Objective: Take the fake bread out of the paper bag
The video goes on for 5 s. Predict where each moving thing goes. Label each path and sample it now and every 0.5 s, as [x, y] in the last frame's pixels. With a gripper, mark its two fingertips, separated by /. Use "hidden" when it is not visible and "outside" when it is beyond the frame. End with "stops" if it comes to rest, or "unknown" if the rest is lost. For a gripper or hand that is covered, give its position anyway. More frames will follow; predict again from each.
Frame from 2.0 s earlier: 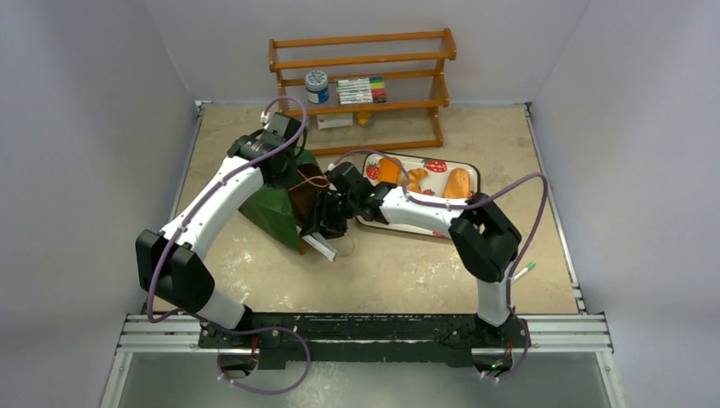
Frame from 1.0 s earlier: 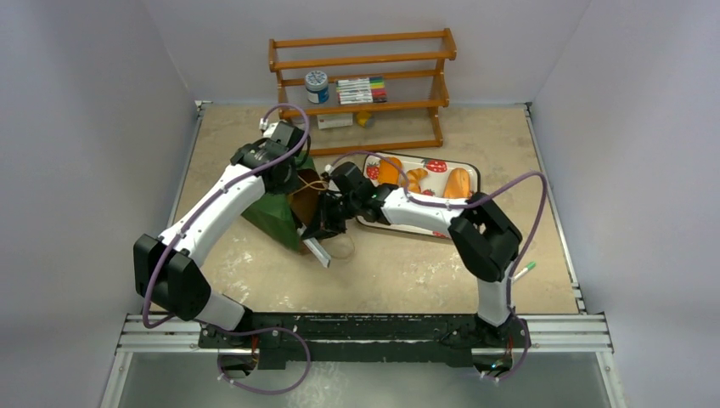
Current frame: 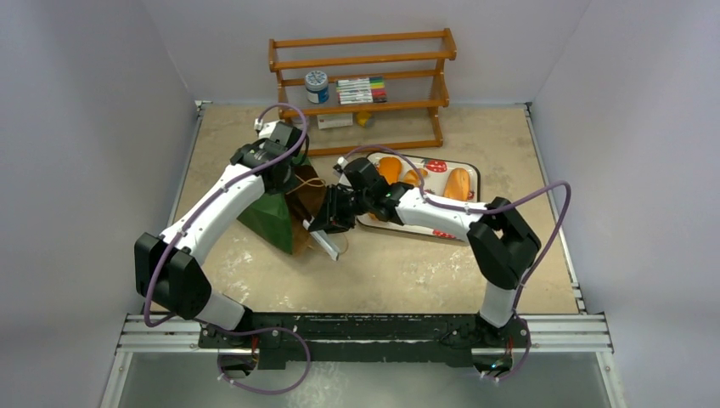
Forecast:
white-handled tongs: [306, 223] [301, 230] [298, 238] [291, 229] [295, 223] [301, 219] [303, 226] [304, 236] stops
robot's right gripper: [310, 230]/[315, 232] [307, 237]/[314, 241] [303, 242]/[312, 248] [295, 229]/[303, 235] [302, 232]/[302, 232] [308, 227]/[308, 227] [310, 234]/[313, 235] [308, 239]/[313, 241] [312, 234]/[323, 234] [296, 250]/[323, 236] [309, 262]/[335, 245]

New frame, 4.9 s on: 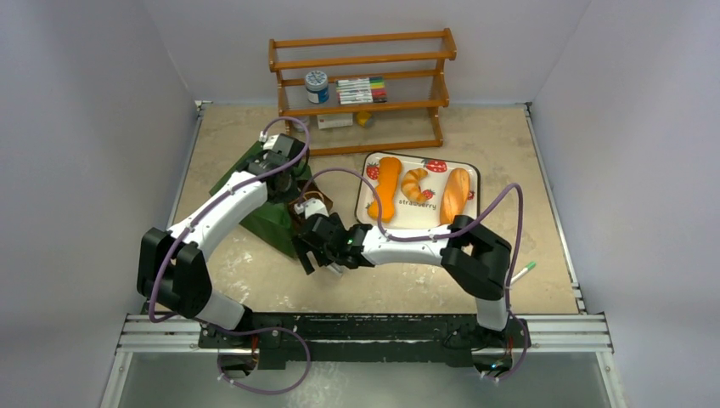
robot's right gripper: [306, 260]/[332, 244] [308, 261]/[331, 245] [309, 259]/[321, 249] [311, 254]/[321, 247] [310, 245]/[320, 240] [303, 238]/[316, 232] [302, 236]/[317, 227] [314, 245]/[333, 233] [313, 252]/[332, 239] [312, 251]/[331, 237] [310, 267]/[327, 251]

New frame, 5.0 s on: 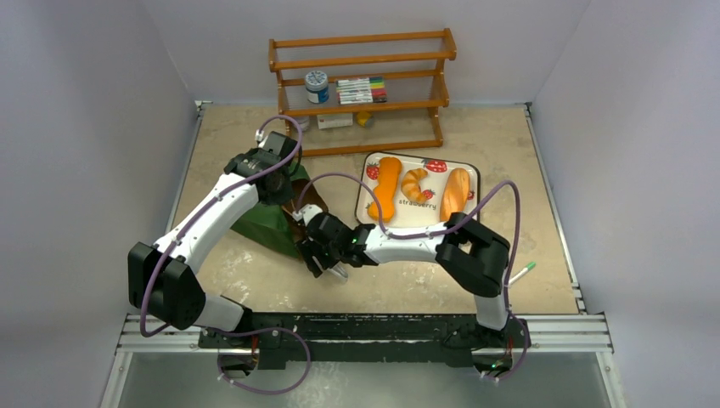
green paper bag: [271, 208] [271, 209] [270, 210] [258, 205] [253, 203] [258, 206] [264, 208] [269, 208] stops
white-handled tongs: [307, 247] [308, 248] [304, 247] [297, 243] [296, 240] [304, 241] [317, 240] [328, 239] [328, 259] stops
robot's left gripper: [282, 201]/[283, 201] [282, 202]/[283, 202] [281, 204]/[282, 204] [275, 202]/[276, 202] [265, 201]/[266, 201] [266, 202]/[266, 202] [277, 204]/[278, 204] [283, 203]/[284, 203] stops
robot's right gripper: [310, 267]/[327, 251] [315, 263]/[324, 255] [316, 263]/[326, 255] [306, 256]/[317, 248] [298, 255]/[311, 246] [299, 255]/[301, 254] [329, 255]/[330, 254] [339, 252]/[340, 251] [341, 275]/[343, 274] [344, 275]/[350, 274] [346, 265]/[351, 267]

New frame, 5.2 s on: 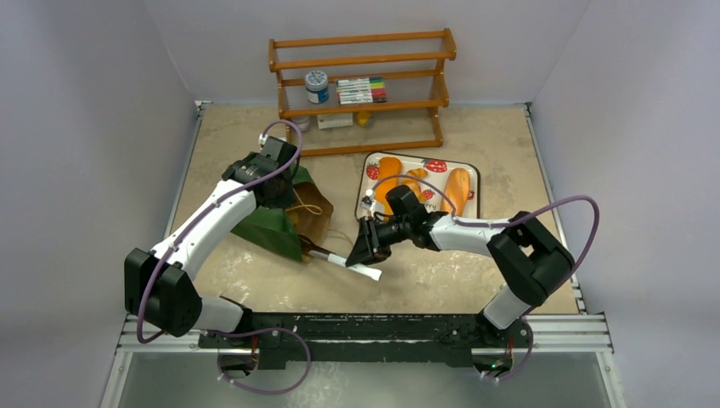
white-handled tongs: [333, 257] [338, 250] [336, 246] [334, 240] [329, 237] [322, 236] [319, 233] [329, 232] [348, 231] [373, 223] [403, 199]
fake bread slice: hidden hidden hidden hidden hidden hidden hidden hidden [309, 210] [340, 195] [386, 162]
robot's left gripper: [287, 204]/[287, 204] [286, 204]/[287, 204] [287, 203]/[288, 203] [288, 207]/[289, 207] [290, 206]/[291, 206] [291, 207]/[292, 207] [290, 207]/[291, 207] [280, 203]/[281, 203] [278, 197]/[279, 197] [275, 194]/[275, 194] [275, 192]/[276, 191]
robot's right gripper: [346, 265]/[351, 266] [352, 255]/[356, 258] [351, 249]/[355, 252] [349, 241]/[353, 245] [343, 242]/[348, 246] [335, 242]/[340, 246] [331, 244]/[332, 245] [340, 244]/[341, 245] [357, 240]/[359, 241] [380, 236]/[382, 237] [404, 209]/[406, 210]

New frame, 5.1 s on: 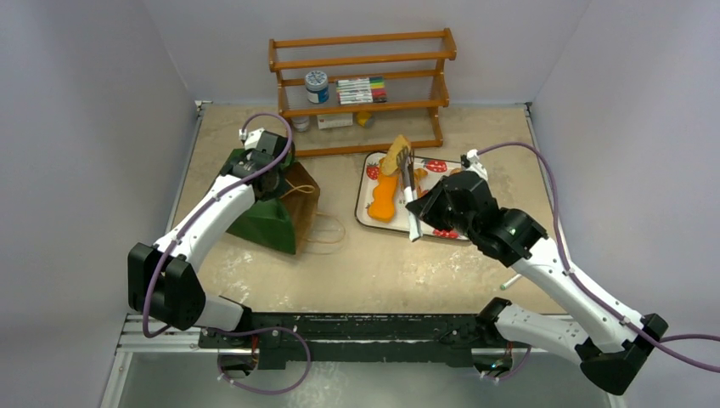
white-handled tongs: [409, 194] [432, 194] [440, 199] [437, 198] [436, 198] [439, 199] [411, 208] [381, 217] [344, 228] [309, 239] [300, 246]
fake bread slice: [395, 156] [431, 162] [443, 168] [444, 173] stops
robot's left gripper: [275, 191]/[276, 191] [276, 190]/[277, 190] [278, 191]/[278, 191] [278, 191]/[278, 190] [277, 191]/[278, 190] [277, 191]/[278, 190] [278, 191]/[278, 190] [275, 192]/[276, 192] [273, 195]/[274, 195] [267, 198]/[268, 198] [263, 201]/[264, 201]
robot's right gripper: [411, 206]/[414, 208] [434, 205]/[436, 206] [436, 212]/[439, 213] [428, 216]/[436, 218] [427, 214]/[436, 217] [430, 214]/[441, 218] [426, 213]/[436, 216] [383, 226]/[391, 226] [342, 237]/[349, 235] [319, 248]/[326, 246] [312, 251]/[319, 248]

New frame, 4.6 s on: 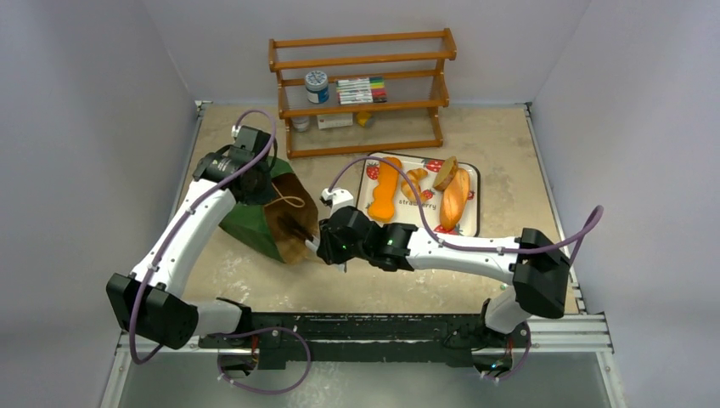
white-handled tongs: [309, 242] [297, 247] [300, 243] [296, 244] [290, 246] [289, 242] [291, 242] [294, 243] [312, 247] [333, 245] [347, 243]
robot's left gripper: [264, 200]/[266, 200] [263, 201]/[264, 201] [267, 209]/[268, 209] [270, 208]/[271, 208] [276, 210]/[277, 209] [284, 211]/[285, 210] [287, 211]/[288, 211] [283, 208]/[284, 208] [277, 204]/[278, 204] [270, 203]/[271, 202] [262, 201]/[263, 200]
robot's right gripper: [319, 251]/[326, 249] [307, 254]/[314, 251] [314, 252]/[320, 252] [307, 253]/[312, 255] [305, 250]/[311, 254] [298, 249]/[306, 255] [294, 250]/[300, 255] [302, 250]/[308, 255] [323, 257]/[327, 261] [341, 255]/[345, 259] [363, 244]/[368, 248]

